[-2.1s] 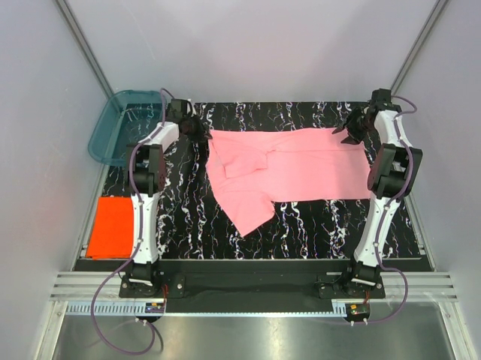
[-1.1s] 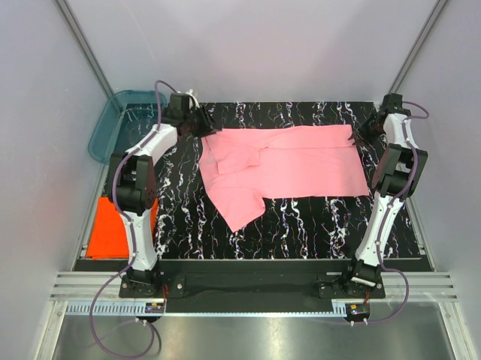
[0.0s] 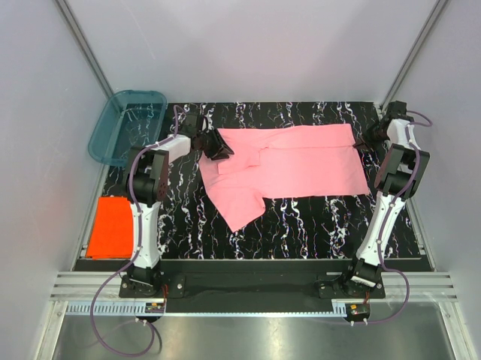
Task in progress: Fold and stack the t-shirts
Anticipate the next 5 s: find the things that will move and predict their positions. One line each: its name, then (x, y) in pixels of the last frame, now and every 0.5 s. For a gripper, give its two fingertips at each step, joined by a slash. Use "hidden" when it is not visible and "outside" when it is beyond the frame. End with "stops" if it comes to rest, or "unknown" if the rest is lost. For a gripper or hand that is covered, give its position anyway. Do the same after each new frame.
robot's left gripper: (228, 156)/(232, 153) (225, 157)/(229, 154) (221, 155)/(226, 152) (223, 140)/(227, 137) (225, 141)/(228, 137) (221, 134)/(224, 129) (218, 136)/(227, 130) (212, 221)/(223, 213) (222, 219)/(230, 212) (228, 214)/(232, 210) (230, 211)/(230, 211)
robot's right gripper: (355, 146)/(355, 147) (358, 146)/(358, 146) (359, 145)/(360, 146) (357, 140)/(360, 144) (332, 135)/(332, 135) (328, 130)/(329, 133) (334, 117)/(345, 130) (327, 152)/(339, 165) (326, 161)/(338, 173) (326, 162)/(339, 174) (342, 179)/(349, 190)

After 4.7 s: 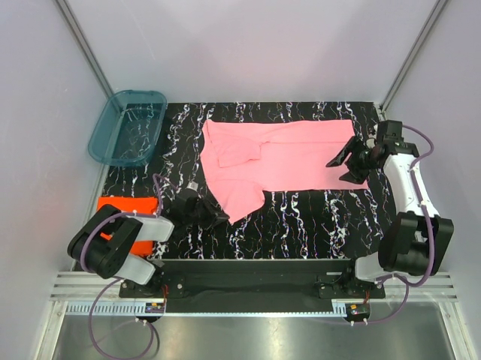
pink t-shirt: (276, 160) (277, 159) (278, 158) (278, 159) (278, 160) (277, 167) (279, 166) (281, 156) (283, 154) stops
robot's left gripper: (228, 217)/(228, 216) (234, 201)/(234, 201) (237, 201)/(237, 201) (236, 203)/(236, 203) (235, 205)/(235, 205) (227, 216)/(227, 216) (230, 188)/(230, 188) (226, 151)/(226, 151) (223, 137)/(223, 137) (219, 133)/(219, 133) (217, 138)/(217, 138)
robot's right gripper: (328, 166)/(340, 178) (349, 184)/(355, 195) (360, 190)/(364, 196) (361, 184)/(364, 190) (363, 188)/(363, 188) (365, 194)/(365, 194) (367, 182)/(367, 182) (364, 165)/(364, 165) (361, 156)/(361, 156) (360, 155)/(360, 155) (358, 152)/(358, 152)

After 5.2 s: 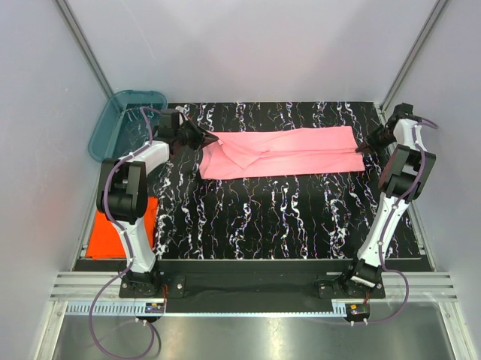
robot's left gripper: (217, 138)/(217, 138) (217, 136)/(217, 136) (209, 137)/(215, 133) (222, 158)/(223, 157) (214, 184)/(215, 183) (218, 163)/(220, 163) (217, 173)/(218, 172) (216, 176)/(218, 175) stops
robot's right gripper: (357, 151)/(357, 151) (356, 150)/(356, 150) (357, 138)/(366, 148) (341, 156)/(344, 158) (337, 162)/(340, 166) (273, 147)/(281, 155) (260, 154)/(270, 163) (252, 159)/(259, 166) (246, 161)/(251, 167) (248, 163)/(252, 168) (249, 161)/(251, 163)

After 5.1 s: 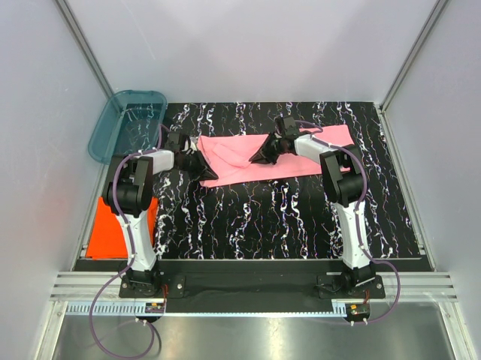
pink t-shirt: (280, 156) (280, 157) (280, 157) (280, 156) (280, 156) (280, 156) (282, 163) (272, 177) (262, 184) (253, 184) (251, 184)
robot's left gripper: (216, 178)/(217, 177) (215, 178)/(217, 176) (221, 153)/(223, 151) (220, 154)/(222, 152) (216, 156)/(218, 155) (222, 170)/(222, 170) (219, 160)/(219, 160) (223, 146)/(223, 146) (233, 131)/(234, 131) (224, 131)/(225, 130) (246, 151)/(248, 150)
robot's right gripper: (251, 161)/(252, 162) (253, 164)/(255, 167) (251, 161)/(255, 165) (248, 164)/(251, 168) (259, 152)/(266, 157) (305, 161)/(305, 161) (303, 178)/(303, 178) (264, 212)/(264, 212) (225, 203)/(225, 203) (241, 202)/(245, 204) (271, 218)/(271, 218)

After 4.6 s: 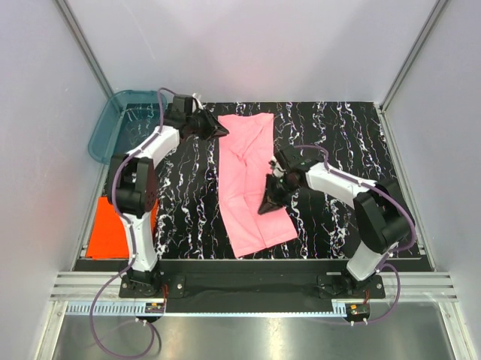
robot's left gripper: (227, 134)/(229, 133) (245, 152)/(246, 151) (249, 143)/(250, 142) (243, 147)/(247, 144) (218, 193)/(227, 190) (207, 236)/(216, 233) (213, 238)/(220, 234) (216, 239)/(219, 238) (219, 240)/(219, 240) (223, 252)/(223, 252) (235, 205)/(235, 205)
robot's right gripper: (259, 213)/(260, 213) (271, 219)/(271, 219) (262, 231)/(262, 231) (256, 226)/(256, 226) (266, 230)/(278, 235) (276, 247)/(283, 251) (275, 243)/(281, 248) (274, 241)/(280, 246) (277, 245)/(277, 245) (287, 255)/(287, 255) (282, 217)/(282, 217)

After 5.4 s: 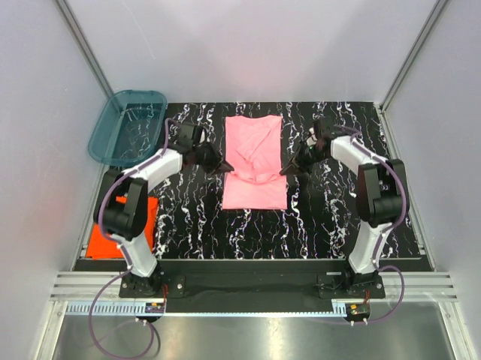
robot's left gripper: (233, 169)/(233, 169) (228, 162)/(228, 162) (229, 165)/(229, 165) (225, 164)/(228, 161) (218, 165)/(223, 162) (236, 184)/(239, 182) (229, 200)/(232, 198) (247, 203)/(249, 201) (240, 185)/(243, 183) (234, 169)/(237, 166) (226, 167)/(230, 163)
robot's right gripper: (281, 174)/(281, 174) (281, 166)/(281, 166) (282, 166)/(282, 166) (280, 163)/(282, 165) (279, 166)/(290, 175) (273, 193)/(273, 193) (282, 195)/(282, 195) (267, 199)/(267, 199) (273, 180)/(273, 180) (280, 162)/(280, 162) (295, 162)/(298, 166)

